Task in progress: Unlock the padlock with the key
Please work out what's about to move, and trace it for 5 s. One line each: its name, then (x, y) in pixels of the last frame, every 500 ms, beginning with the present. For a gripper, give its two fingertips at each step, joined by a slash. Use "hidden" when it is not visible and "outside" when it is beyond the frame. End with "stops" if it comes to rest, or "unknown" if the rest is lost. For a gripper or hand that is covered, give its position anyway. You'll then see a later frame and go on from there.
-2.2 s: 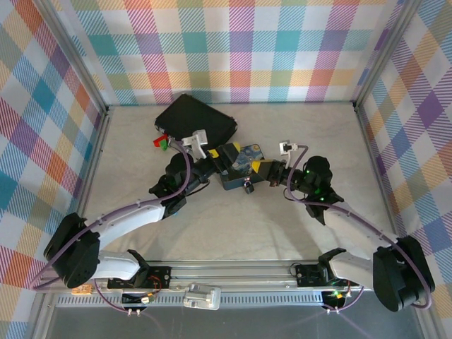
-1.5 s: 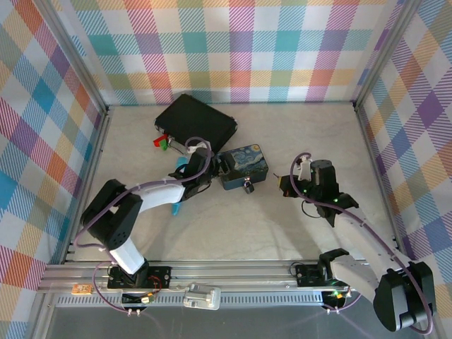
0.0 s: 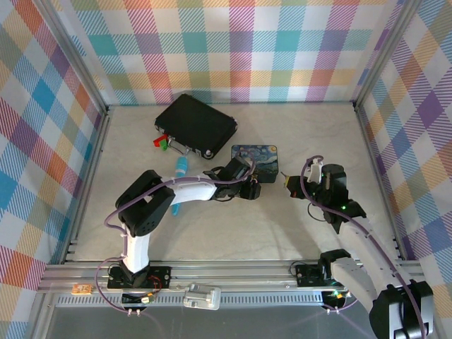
blue Starry Night tin box: (254, 164) (254, 163) (252, 159) (252, 154) (254, 150) stops
silver keys on a ring: (285, 177) (285, 178) (285, 184) (281, 189) (274, 188) (272, 183) stops
robot's left gripper: (245, 188)/(257, 191) (249, 184)/(257, 186) (256, 183)/(258, 183) (263, 177)/(265, 176) (266, 173)/(267, 171) stops
robot's right gripper: (288, 180)/(288, 180) (287, 180)/(287, 180) (288, 184)/(288, 184) (282, 196)/(282, 196) (276, 189)/(276, 189) (274, 182)/(275, 182) (275, 183)/(275, 183) (275, 184)/(275, 184) (274, 183)/(274, 183) stops

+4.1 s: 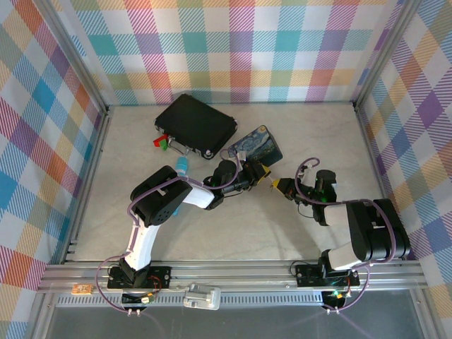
blue Starry Night tin box: (255, 150) (254, 148) (254, 147) (255, 146) (255, 146) (254, 144) (260, 145) (262, 148) (261, 152) (264, 156) (265, 158)
small black padlock: (266, 172) (266, 169) (266, 169) (267, 169) (267, 168) (267, 166) (271, 164) (272, 168) (270, 174) hidden (266, 182)
silver keys on a ring: (272, 184) (272, 182) (271, 181) (270, 179) (269, 177) (269, 173) (273, 171) (275, 175) (272, 184) (266, 189) (265, 190)
robot's left gripper: (267, 172)/(268, 171) (268, 171)/(268, 169) (268, 170)/(268, 169) (269, 170)/(270, 168) (268, 171)/(269, 170) (268, 166)/(269, 165) (269, 163)/(270, 162) (274, 166)/(274, 165) (270, 176)/(271, 175) (267, 181)/(270, 180) (263, 182)/(270, 180)
robot's right gripper: (274, 183)/(274, 183) (273, 180)/(273, 180) (272, 180)/(273, 180) (273, 176)/(273, 176) (271, 176)/(271, 176) (271, 170)/(271, 170) (273, 168)/(272, 168) (283, 165)/(285, 170) (292, 176)/(300, 181) (294, 182)/(304, 187) (295, 185)/(306, 190)

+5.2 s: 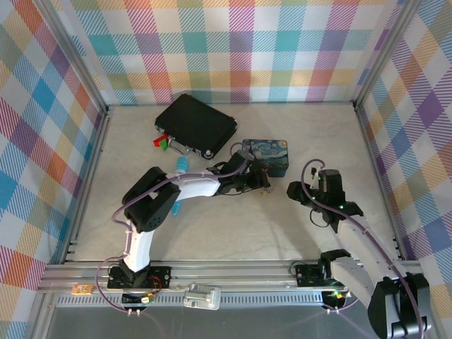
small black padlock: (266, 182) hidden hidden hidden hidden hidden hidden hidden hidden (252, 185) (252, 183)
silver keys on a ring: (266, 190) hidden hidden hidden hidden hidden (255, 196) stops
robot's left gripper: (256, 183)/(265, 180) (219, 169)/(229, 163) (213, 170)/(223, 163) (212, 173)/(222, 166) (212, 173)/(222, 166) (210, 173)/(220, 166) (229, 176)/(237, 172) (245, 178)/(251, 174) (249, 180)/(252, 178) (252, 178)/(253, 178) (253, 178)/(253, 178)
robot's right gripper: (290, 188)/(302, 192) (265, 186)/(278, 184) (261, 186)/(270, 183) (265, 186)/(270, 184) (263, 188)/(271, 185) (265, 185)/(267, 184) (257, 190)/(258, 189) (255, 191)/(256, 190) (255, 190)/(255, 190) (253, 189)/(259, 186) (272, 165)/(291, 167)

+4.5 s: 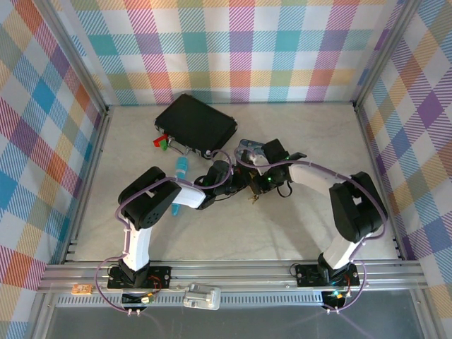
small black padlock: (252, 185) (252, 183) (253, 181) (253, 179) (250, 179) (248, 179) (244, 184) (237, 192) (233, 196) (229, 194) (229, 194)
silver keys on a ring: (253, 197) (254, 194) (255, 192) (256, 189) (255, 188) (253, 188) (250, 192) (244, 201) (239, 206) (233, 205) (232, 205)
robot's left gripper: (252, 178)/(253, 178) (253, 178)/(253, 178) (252, 175)/(252, 175) (250, 173)/(251, 173) (248, 169)/(248, 169) (246, 168)/(246, 167) (238, 179)/(239, 179) (235, 189)/(235, 189) (230, 188)/(231, 188) (216, 188)/(225, 185) (180, 167)/(202, 161)
robot's right gripper: (253, 189)/(258, 186) (272, 166)/(290, 168) (270, 161)/(287, 168) (276, 166)/(290, 174) (287, 171)/(300, 180) (286, 168)/(301, 177) (280, 167)/(301, 175) (279, 173)/(299, 180) (281, 175)/(302, 181) (288, 175)/(311, 179) (298, 167)/(322, 171)

